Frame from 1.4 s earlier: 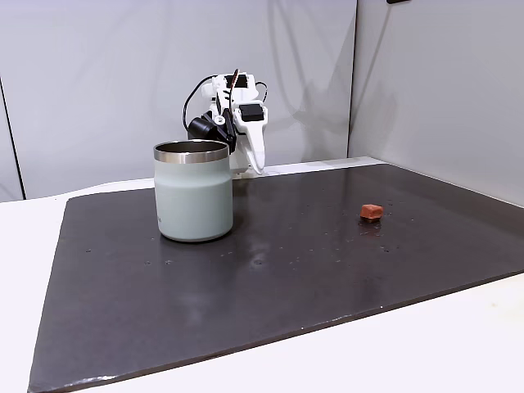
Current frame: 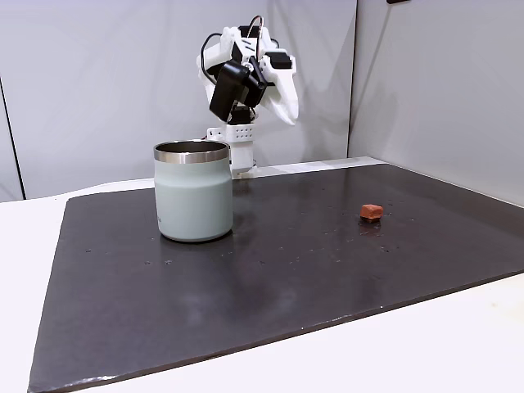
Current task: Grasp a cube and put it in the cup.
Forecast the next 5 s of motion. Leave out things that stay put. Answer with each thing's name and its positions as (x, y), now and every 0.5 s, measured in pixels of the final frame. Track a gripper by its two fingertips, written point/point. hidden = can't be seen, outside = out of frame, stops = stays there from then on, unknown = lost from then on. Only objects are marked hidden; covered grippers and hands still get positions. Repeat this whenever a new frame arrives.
small red-brown cube: (372, 212) (372, 212) (372, 212) (372, 212) (372, 212) (372, 212) (372, 212) (370, 212) (367, 208) (356, 159) (341, 99)
gripper: (293, 127)/(293, 127) (327, 122)/(327, 122) (365, 142)/(365, 142) (376, 179)/(376, 179) (375, 187)/(380, 188) (365, 199)/(386, 204) (365, 214)/(386, 221) (364, 219)/(379, 226) (363, 218)/(369, 221) (366, 152)/(372, 151) (338, 113)/(341, 109)

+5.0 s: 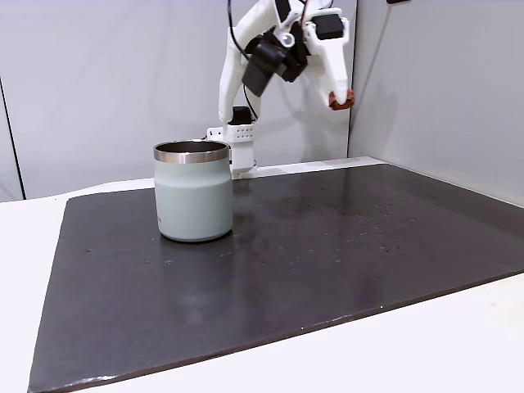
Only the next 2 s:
small red-brown cube: (341, 99) (254, 108) (199, 118) (196, 124) hidden
gripper: (338, 113)/(341, 109) (234, 110)/(231, 107) (192, 134)/(188, 133) (192, 137)/(182, 135) (193, 127)/(182, 124)

